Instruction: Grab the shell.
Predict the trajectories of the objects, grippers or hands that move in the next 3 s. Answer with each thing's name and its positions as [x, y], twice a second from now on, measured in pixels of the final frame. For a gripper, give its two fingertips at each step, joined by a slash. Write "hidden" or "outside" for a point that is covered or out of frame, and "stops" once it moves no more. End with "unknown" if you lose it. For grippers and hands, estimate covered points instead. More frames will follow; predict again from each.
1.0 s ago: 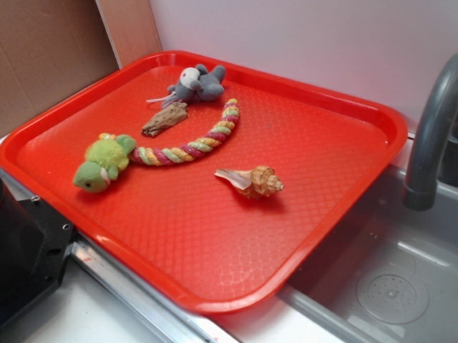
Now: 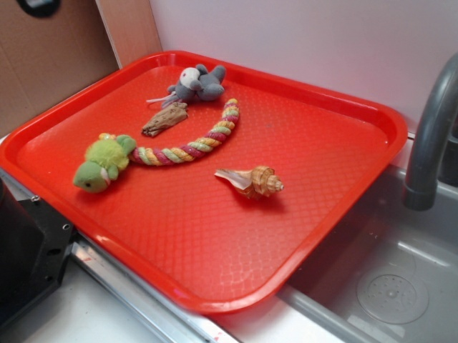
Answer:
robot's right gripper: outside/[75, 7] [204, 42]/[173, 78] [269, 96]/[233, 132] [287, 157]/[252, 194] [287, 174]/[257, 212] [281, 178]/[260, 209] [254, 137]/[246, 166]

